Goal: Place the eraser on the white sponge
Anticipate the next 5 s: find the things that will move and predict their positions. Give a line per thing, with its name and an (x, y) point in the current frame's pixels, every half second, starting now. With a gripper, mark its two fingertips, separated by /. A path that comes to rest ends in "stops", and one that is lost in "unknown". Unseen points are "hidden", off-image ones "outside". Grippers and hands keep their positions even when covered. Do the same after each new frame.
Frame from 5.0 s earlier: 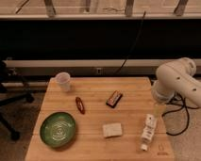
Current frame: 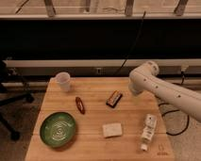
robot's right gripper: (134, 104)/(126, 85) (132, 104)/(124, 86) (130, 105)/(123, 88) (129, 106)/(121, 89) (128, 107)/(120, 90) (127, 107)/(119, 91) (127, 106)/(117, 91) (126, 106)/(116, 92) (125, 106)/(114, 92) (124, 106)/(113, 92) (123, 105)/(112, 92)

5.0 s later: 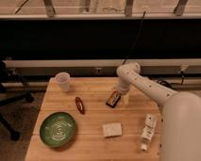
black eraser with orange label: (114, 99) (114, 101) (115, 103) (115, 105) (115, 106) (115, 108) (115, 110) (115, 112) (116, 114) (116, 116) (116, 118)
robot's right gripper: (123, 105)/(112, 92) (121, 105)/(108, 93) (116, 103)/(110, 98) (113, 99)/(112, 98) (113, 99)/(112, 98) (114, 99)/(113, 98) (115, 102)/(114, 101) (116, 105)/(115, 105) (117, 110)/(116, 109) (117, 114)/(116, 113) (117, 116)/(116, 116)

